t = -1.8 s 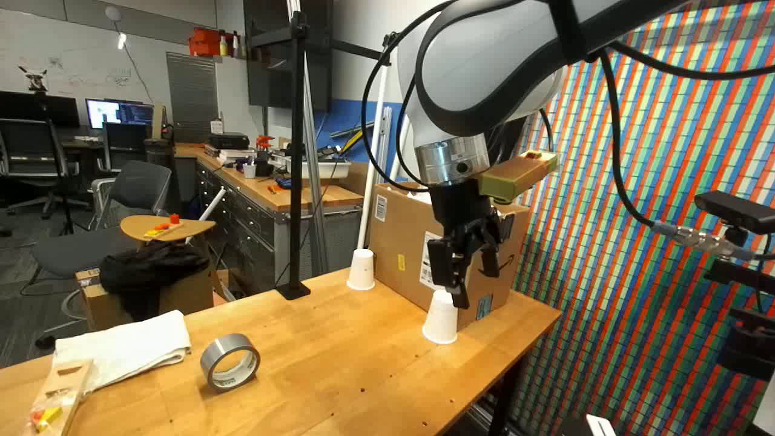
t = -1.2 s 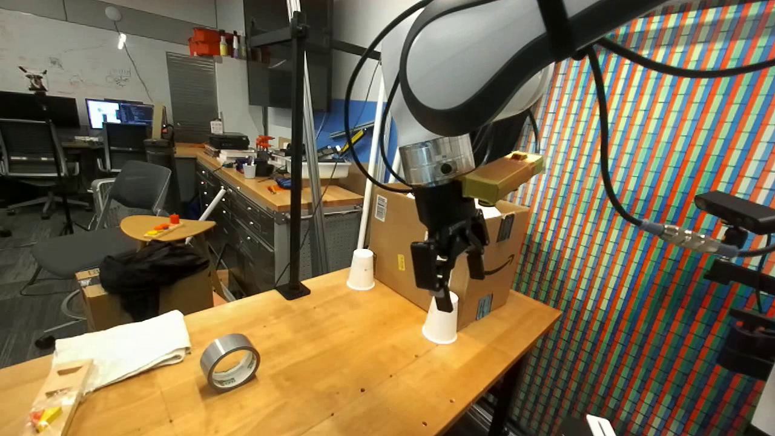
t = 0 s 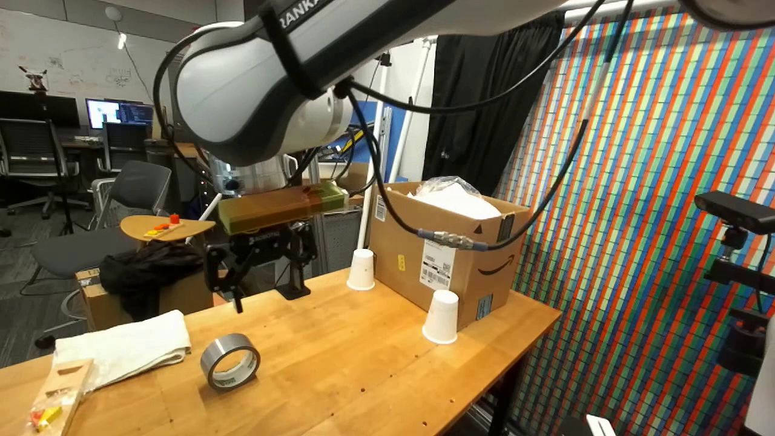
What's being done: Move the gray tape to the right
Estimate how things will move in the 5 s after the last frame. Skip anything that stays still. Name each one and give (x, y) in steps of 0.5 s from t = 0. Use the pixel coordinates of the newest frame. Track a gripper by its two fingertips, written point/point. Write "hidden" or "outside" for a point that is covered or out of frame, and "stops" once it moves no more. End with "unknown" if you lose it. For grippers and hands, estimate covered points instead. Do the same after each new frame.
gray tape roll: (230, 362) (230, 362) (230, 362) (230, 362) (230, 362) (232, 361) (239, 359) (245, 357) (241, 359) (227, 363) (221, 365)
gripper: (298, 286)/(242, 308) (239, 307)/(179, 330) (187, 331)/(121, 358) (184, 353)/(121, 381) (184, 371)/(122, 399) (189, 371)/(128, 399) (201, 364)/(144, 389) (212, 360)/(158, 384) (212, 368)/(156, 394) (202, 369)/(140, 398) (192, 378)/(128, 412)

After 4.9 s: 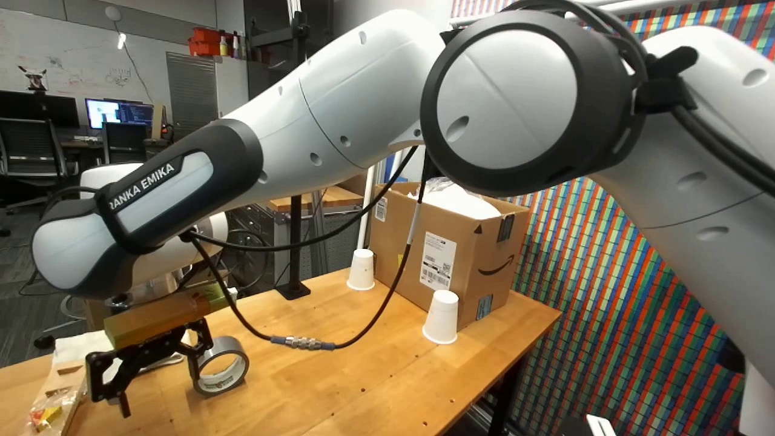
gray tape roll: (219, 366) (233, 361) (236, 360) (242, 357) (249, 354) (256, 351) (282, 344) (308, 336) (329, 330) (343, 325) (362, 320)
gripper: (194, 377)/(131, 411) (181, 377)/(116, 414) (185, 367)/(125, 400) (197, 367)/(141, 399) (205, 370)/(150, 401) (225, 354)/(176, 381) (237, 346)/(190, 371) (249, 350)/(204, 376) (287, 339)/(246, 361) (314, 339)/(276, 360) (337, 340)/(301, 359)

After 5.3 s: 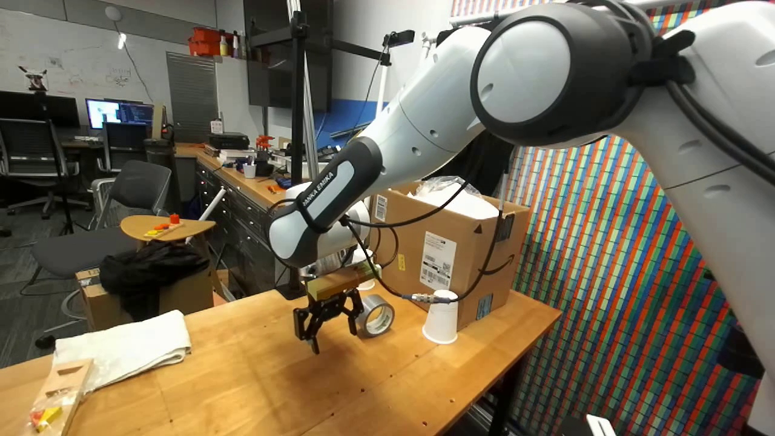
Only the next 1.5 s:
gray tape roll: (374, 316) (382, 312) (394, 307) (407, 302)
gripper: (353, 334)/(318, 352) (375, 324)/(343, 340) stops

